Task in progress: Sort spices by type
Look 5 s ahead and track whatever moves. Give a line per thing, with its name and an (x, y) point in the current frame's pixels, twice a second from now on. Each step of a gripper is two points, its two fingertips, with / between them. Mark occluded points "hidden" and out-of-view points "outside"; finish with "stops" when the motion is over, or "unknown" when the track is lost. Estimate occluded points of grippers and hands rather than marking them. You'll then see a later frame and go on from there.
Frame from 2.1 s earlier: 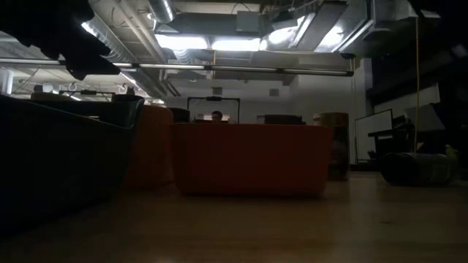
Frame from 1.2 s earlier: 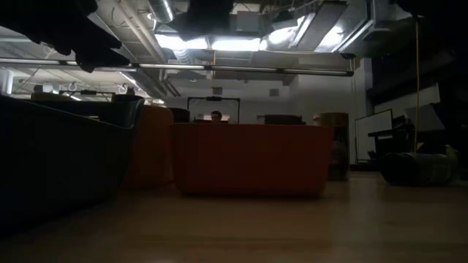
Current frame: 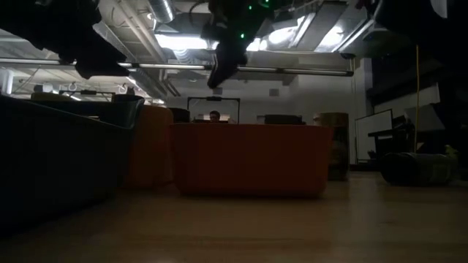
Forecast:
dark spice container: hidden hidden hidden hidden hidden hidden hidden hidden hidden (215, 127) (206, 119)
robot's left gripper: (128, 74)/(124, 62) (123, 83)/(120, 72) stops
robot's right gripper: (210, 89)/(208, 87) (213, 119)/(208, 114) (211, 134)/(205, 127) (211, 136)/(204, 128) (209, 134)/(201, 126) (211, 138)/(203, 130) (213, 151)/(204, 143) (217, 152)/(213, 149) (216, 136)/(212, 132) (218, 126)/(213, 122) (212, 119)/(207, 113)

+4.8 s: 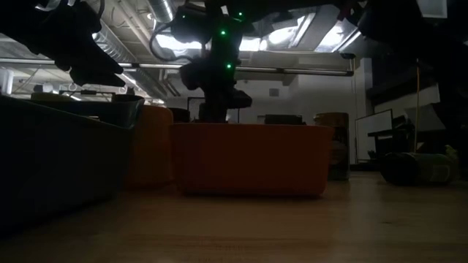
dark spice container: (212, 122) (198, 115) (178, 113) (183, 123) hidden hidden hidden hidden hidden hidden hidden
robot's left gripper: (124, 83)/(122, 72) (124, 83)/(122, 72) (124, 83)/(122, 73) (124, 83)/(122, 73) (124, 83)/(122, 73) (123, 84)/(122, 73) (123, 84)/(122, 73) (123, 84)/(121, 73) (123, 84)/(121, 73) (123, 84)/(122, 73) (119, 91)/(117, 82)
robot's right gripper: (215, 121)/(211, 115) (198, 118)/(196, 113) (178, 116)/(178, 112) (180, 125)/(181, 124) (177, 129)/(178, 129) (177, 135)/(178, 135) (177, 135)/(178, 135) (180, 122)/(181, 122) (199, 112)/(199, 112) (259, 104)/(257, 107) (257, 99)/(257, 105)

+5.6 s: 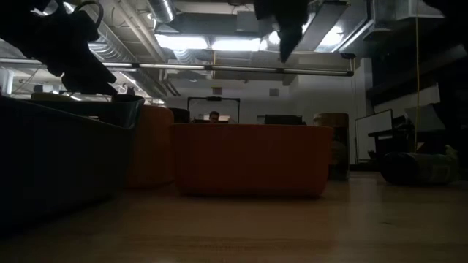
large spice jar with tan lid: (331, 147) (331, 147) (331, 147) (336, 147) (340, 147) (344, 147) (345, 147) (348, 146) stops
dark spice container: hidden hidden hidden hidden hidden hidden hidden hidden (275, 121) (215, 95) (197, 106)
robot's left gripper: (116, 92)/(115, 81) (116, 92)/(115, 82) (116, 92)/(115, 82) (116, 92)/(115, 82) (116, 92)/(115, 82) (116, 92)/(115, 82) (116, 92)/(115, 82) (116, 92)/(115, 82) (116, 92)/(115, 82) (116, 92)/(115, 81) (125, 79)/(133, 71)
robot's right gripper: (281, 58)/(282, 63) (293, 105)/(293, 107) (299, 123)/(301, 125) (309, 133)/(310, 134) (306, 135)/(306, 135) (306, 135)/(306, 135) (308, 147)/(307, 146) (309, 155)/(308, 155) (269, 111)/(270, 113) (206, 88)/(209, 91) (189, 104)/(193, 106)

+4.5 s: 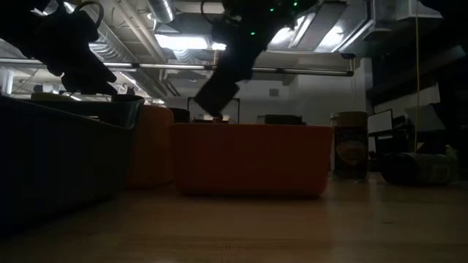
dark spice container: (216, 94) (197, 105) (196, 110) (196, 115) (196, 121) (193, 127) stops
robot's left gripper: (116, 92)/(115, 81) (124, 80)/(131, 72) (147, 98)/(158, 91) (162, 115)/(173, 107) (159, 128)/(170, 122) (159, 139)/(170, 133) stops
robot's right gripper: (209, 88)/(212, 91) (189, 103)/(193, 105) (188, 103)/(192, 104) (188, 103)/(192, 104) (184, 117)/(188, 118) (183, 121)/(188, 122) (181, 117)/(187, 119) (184, 113)/(189, 115) (201, 113)/(205, 115) stops

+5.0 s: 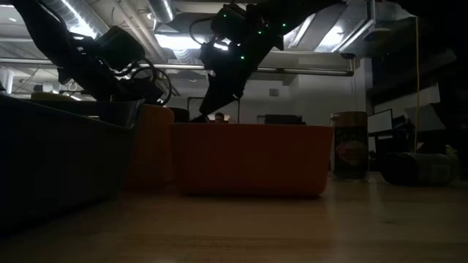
robot's right gripper: (201, 113)/(205, 114) (199, 112)/(205, 115) (203, 113)/(207, 116) (209, 121)/(213, 122) (208, 121)/(212, 123) (214, 125)/(218, 126) (205, 120)/(210, 121) (204, 119)/(209, 121) (198, 114)/(203, 116) stops

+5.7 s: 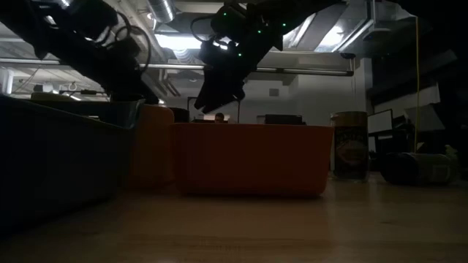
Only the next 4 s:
small clear jar of red spice: hidden hidden hidden hidden hidden hidden hidden (232, 87) (215, 111)
robot's left gripper: (152, 102)/(157, 100) (139, 92)/(144, 88) (136, 96)/(141, 92) (134, 99)/(138, 96) (133, 100)/(138, 97) stops
robot's right gripper: (196, 108)/(203, 113) (211, 108)/(217, 118) (209, 122)/(215, 127) (207, 147)/(214, 148) (205, 153)/(211, 154) (214, 150)/(218, 151) (224, 103)/(230, 110) (224, 78)/(232, 90) (203, 94)/(215, 104)

